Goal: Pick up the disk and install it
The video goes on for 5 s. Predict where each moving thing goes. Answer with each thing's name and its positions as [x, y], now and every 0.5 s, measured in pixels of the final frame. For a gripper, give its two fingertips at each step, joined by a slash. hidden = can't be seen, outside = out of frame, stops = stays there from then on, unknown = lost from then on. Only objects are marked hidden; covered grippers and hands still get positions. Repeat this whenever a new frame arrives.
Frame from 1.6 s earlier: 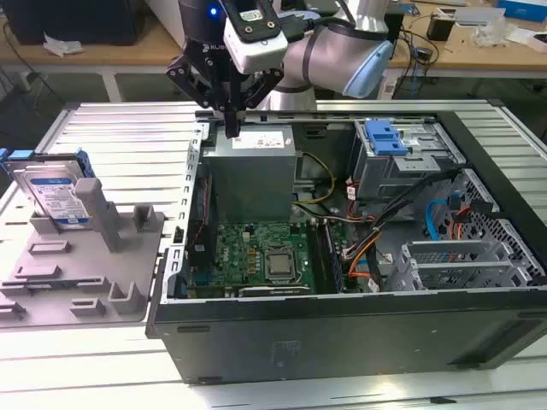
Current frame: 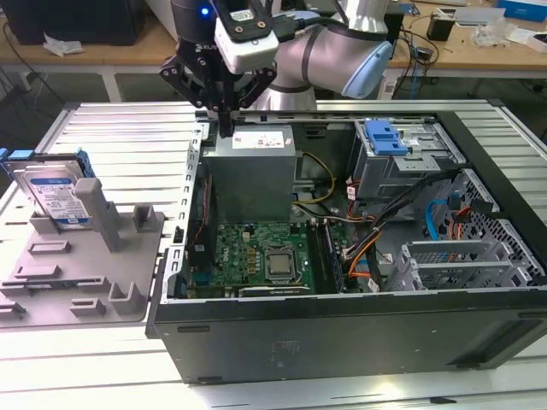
gripper: [230, 136]/[230, 136] [212, 135]/[211, 135] [195, 133]/[195, 133] [177, 130]/[176, 130] [161, 128]/[160, 128] [141, 128]/[141, 128] [126, 127]/[125, 127] [108, 127]/[108, 127] [94, 127]/[94, 127] [79, 128]/[79, 128] [63, 128]/[63, 128]

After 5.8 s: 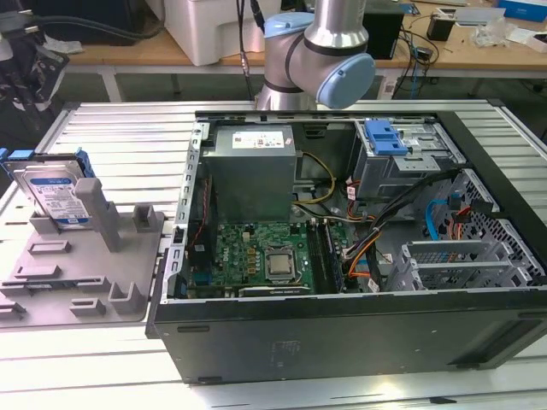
gripper: [43, 129]/[43, 129] [28, 129]/[27, 129] [15, 129]/[14, 129] [10, 129]/[9, 129] stops

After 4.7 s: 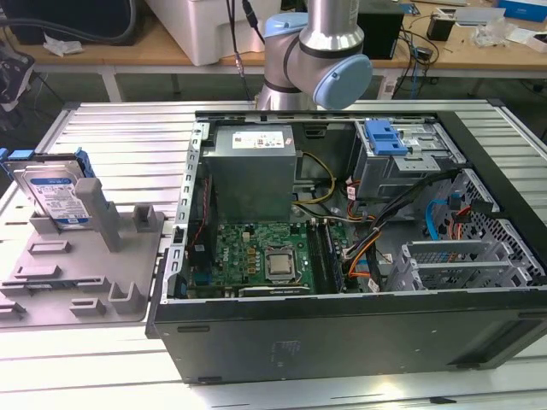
gripper: [9, 129]/[8, 129] [8, 130]/[7, 130] [7, 131]/[7, 131] [15, 130]/outside [20, 129]/outside [19, 129]/outside [19, 129]/outside [18, 130]/outside [17, 130]/outside [16, 131]/outside [15, 132]/outside

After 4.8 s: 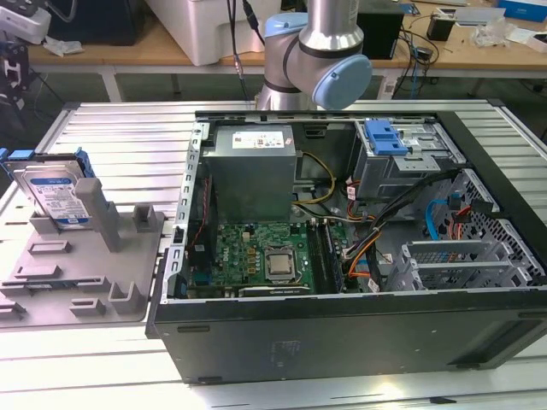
gripper: [16, 132]/outside [15, 133]/outside [14, 134]/outside [13, 134]/outside [13, 134]/outside [12, 135]/[0, 149] [11, 135]/[2, 150] [12, 134]/[5, 148] stops

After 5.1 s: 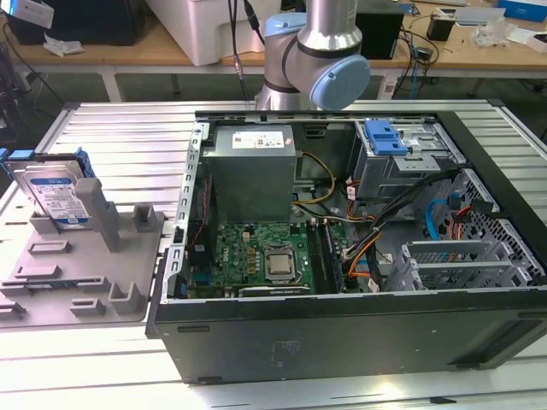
gripper: [14, 132]/[8, 146] [12, 133]/[5, 147] [10, 134]/[3, 148] [11, 136]/[3, 150] [11, 137]/[3, 151] [14, 139]/[6, 153] [16, 141]/[7, 155] [17, 143]/[8, 157] [19, 145]/[9, 159] stops

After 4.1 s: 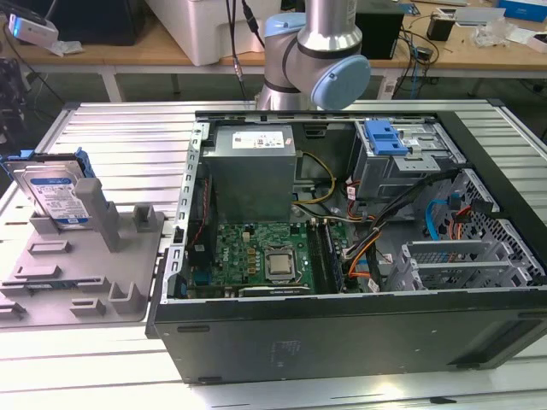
gripper: [19, 145]/[9, 159] [20, 146]/[10, 160] [21, 147]/[11, 161] [22, 148]/[12, 162] [24, 149]/[14, 163] [24, 149]/[14, 164] [23, 150]/[14, 165] [24, 149]/[13, 166] stops

